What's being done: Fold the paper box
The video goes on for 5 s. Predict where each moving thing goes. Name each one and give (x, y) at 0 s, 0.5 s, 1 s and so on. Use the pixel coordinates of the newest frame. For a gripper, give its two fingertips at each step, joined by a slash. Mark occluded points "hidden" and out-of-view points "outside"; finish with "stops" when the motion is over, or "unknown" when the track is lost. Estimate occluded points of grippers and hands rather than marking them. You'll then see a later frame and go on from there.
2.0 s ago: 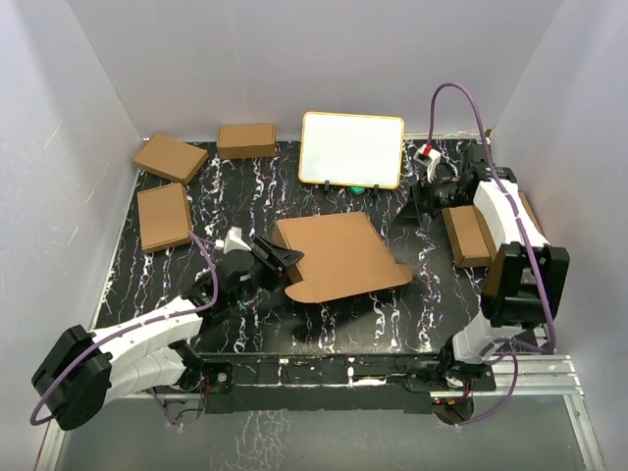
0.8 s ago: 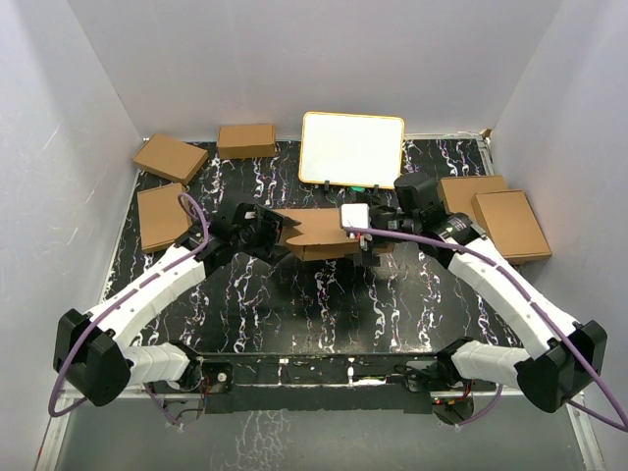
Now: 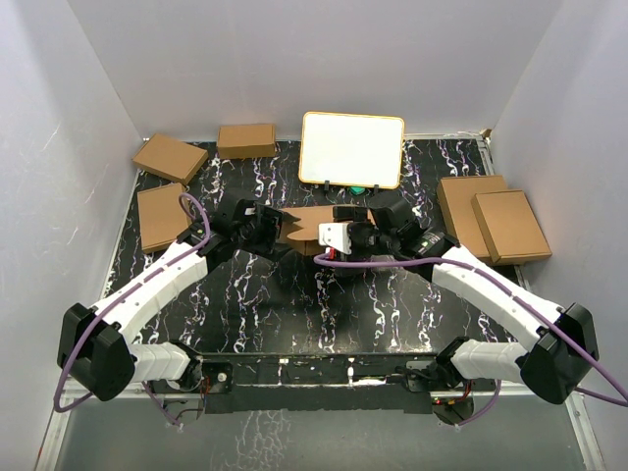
brown cardboard box: (327, 231) (327, 231) (329, 229) (333, 214) (332, 230) (328, 247) (328, 258) (332, 260) (330, 258) (323, 252) (316, 246)
robot's left gripper: (293, 243)/(298, 220) (293, 243)/(297, 220) (292, 241)/(295, 207) (269, 234)/(272, 200) (251, 249)/(268, 233) (254, 265)/(278, 249) (258, 275)/(285, 261) (266, 270)/(294, 258) (263, 258)/(290, 249) (269, 263)/(293, 255) (280, 248)/(291, 245)
robot's right gripper: (334, 258)/(333, 222) (333, 250)/(334, 223) (333, 246)/(336, 220) (339, 229)/(347, 205) (343, 211)/(350, 204) (344, 218)/(347, 228) (343, 229)/(347, 242) (344, 234)/(359, 244) (371, 232)/(393, 229) (368, 269)/(369, 267) (345, 259)/(346, 257)

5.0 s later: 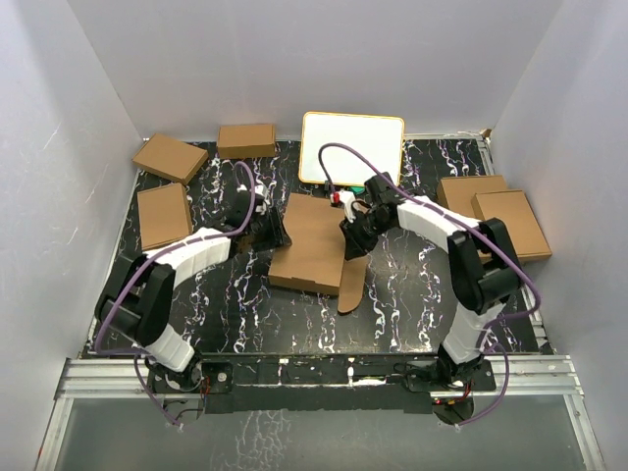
robot's left gripper: (279, 246)/(291, 243) (261, 221)/(283, 217) (254, 239)/(276, 234) (254, 259)/(274, 250) (254, 260)/(274, 250) (252, 262)/(273, 252) (252, 264)/(274, 255) (252, 261)/(275, 252) (254, 261)/(278, 253) (258, 255)/(282, 248) (264, 256)/(285, 250)
robot's right gripper: (344, 258)/(346, 256) (347, 261)/(351, 251) (359, 315)/(352, 283) (347, 314)/(340, 287) (340, 320)/(332, 296) (339, 306)/(336, 293) (344, 294)/(343, 285) (343, 286)/(343, 281) (341, 283)/(341, 281) stops

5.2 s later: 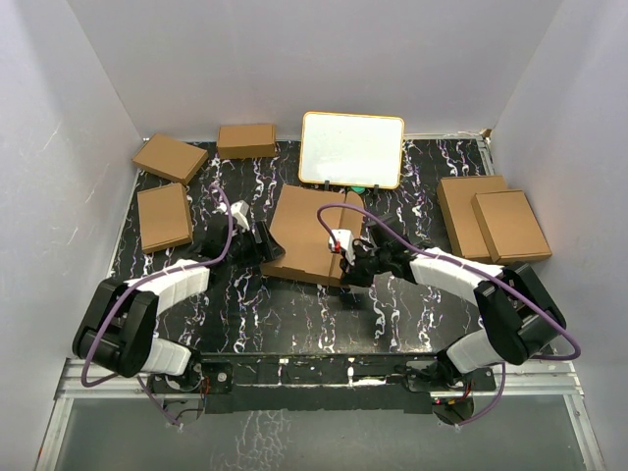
brown cardboard box: (311, 236) (311, 236) (311, 236) (310, 234) (311, 234) (311, 234) (310, 234) (310, 234) (310, 234) (309, 242) (309, 252)
robot's left gripper: (264, 257)/(284, 251) (264, 257)/(284, 252) (265, 256)/(284, 252) (265, 254)/(283, 250) (266, 253)/(284, 249) (266, 253)/(284, 249) (257, 245)/(283, 240) (256, 268)/(261, 266) (266, 282)/(271, 280) (265, 276)/(271, 273) (241, 275)/(254, 273)
robot's right gripper: (340, 282)/(340, 280) (338, 283)/(339, 281) (339, 281)/(339, 280) (336, 279)/(337, 278) (329, 277)/(329, 275) (328, 280)/(329, 276) (340, 257)/(343, 245) (348, 196)/(349, 195) (345, 192)/(346, 191) (342, 201)/(342, 200) (350, 236)/(350, 235)

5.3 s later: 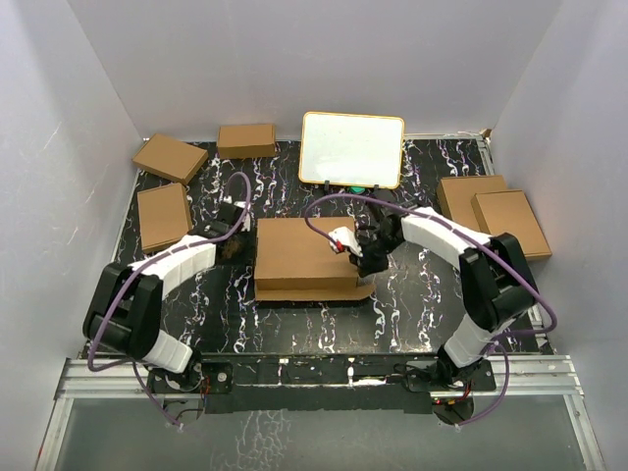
brown cardboard box: (308, 258) (321, 261) (334, 264) (341, 265) (343, 264) (349, 261) (354, 255) (350, 253) stops
robot's left gripper: (239, 262)/(254, 262) (274, 237)/(286, 239) (280, 217)/(299, 218) (257, 213)/(272, 214) (291, 264)/(293, 264) (308, 267)/(311, 266) (314, 252)/(318, 252) (292, 249)/(307, 256) (320, 298)/(327, 335) (329, 300)/(334, 334) (336, 301)/(340, 323)
robot's right gripper: (358, 276)/(358, 275) (364, 306)/(363, 303) (361, 303)/(360, 298) (363, 289)/(362, 281) (401, 232)/(402, 231) (401, 248)/(402, 247) (400, 254)/(401, 253) (397, 249)/(405, 239) (389, 254)/(398, 244) stops

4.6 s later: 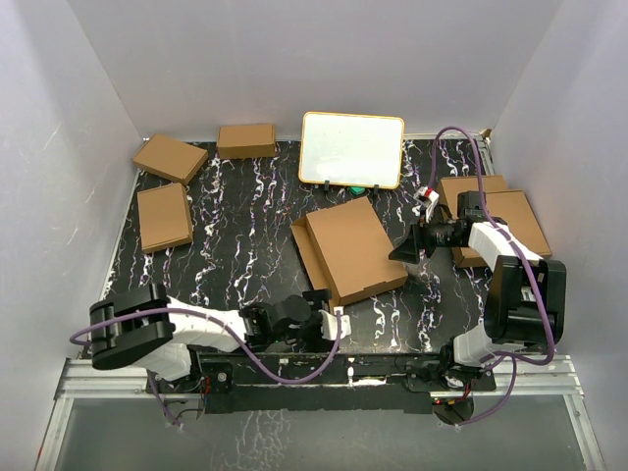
robot's left gripper: (331, 300)/(335, 333) (336, 301)/(340, 322) (338, 305)/(341, 317) (336, 311)/(338, 316) (337, 310)/(337, 311) (334, 310)/(335, 311) (331, 305)/(332, 306) (328, 303)/(329, 304) (328, 301)/(328, 302) (330, 300)/(330, 300) (333, 297)/(334, 298)

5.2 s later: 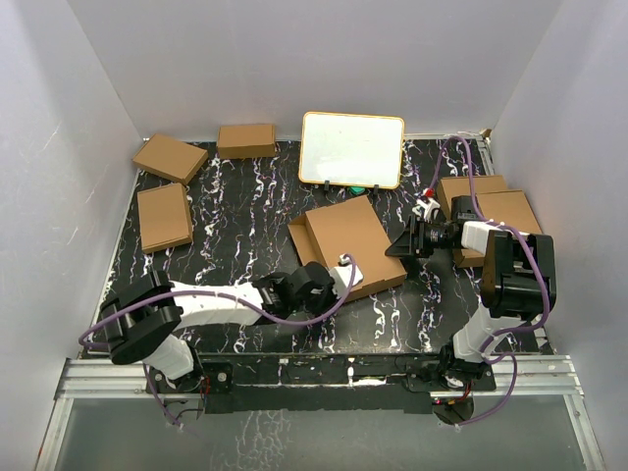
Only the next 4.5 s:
robot's left gripper: (335, 297)/(336, 298) (326, 283)/(339, 301) (300, 262)/(328, 267) (287, 277)/(309, 265) (279, 245)/(298, 229) (286, 236)/(304, 221) (291, 230)/(308, 214) (296, 225)/(310, 215) (302, 218)/(311, 212) (295, 223)/(314, 210)

